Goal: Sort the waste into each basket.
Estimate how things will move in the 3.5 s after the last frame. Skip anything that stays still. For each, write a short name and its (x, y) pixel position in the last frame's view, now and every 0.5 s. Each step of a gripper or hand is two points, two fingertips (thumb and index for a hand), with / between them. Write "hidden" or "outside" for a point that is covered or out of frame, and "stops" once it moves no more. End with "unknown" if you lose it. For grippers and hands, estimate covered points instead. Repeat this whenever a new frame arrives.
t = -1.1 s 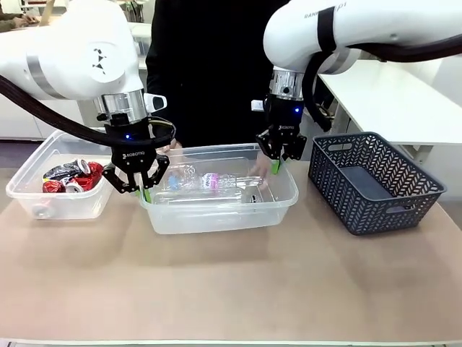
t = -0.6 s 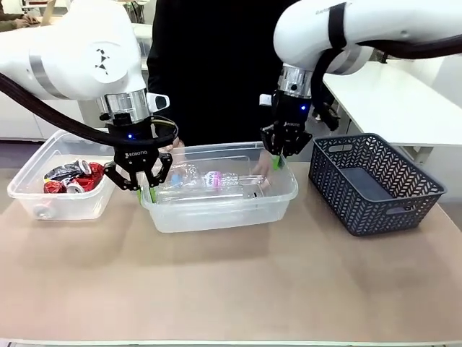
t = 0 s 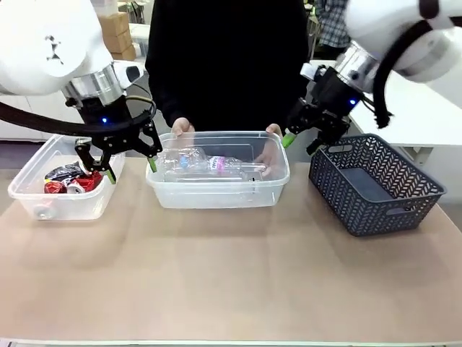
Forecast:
clear plastic bin with bottles: (218, 170) (219, 172) (219, 172) (215, 164) (208, 150) (189, 159) (169, 167) (154, 174)
hand on the left: (178, 134)/(183, 148) (179, 135)/(184, 150) (180, 136)/(185, 150) (177, 127)/(178, 141) (171, 110)/(156, 121) outside outside outside
hand on the right: (269, 130)/(257, 161) (270, 133)/(258, 163) (270, 133)/(258, 164) (270, 128)/(260, 160) (279, 125)/(275, 159) (283, 137)/(282, 161) (286, 149)/(289, 162) (289, 158)/(295, 163)
robot's left gripper: (152, 169)/(116, 179) (159, 184)/(119, 193) (159, 176)/(119, 186) (128, 120)/(102, 152) (20, 65)/(43, 122) (35, 63)/(51, 120) stops
robot's right gripper: (307, 153)/(283, 144) (313, 160)/(285, 152) (315, 155)/(288, 145) (349, 141)/(340, 109) (421, 118)/(441, 66) stops

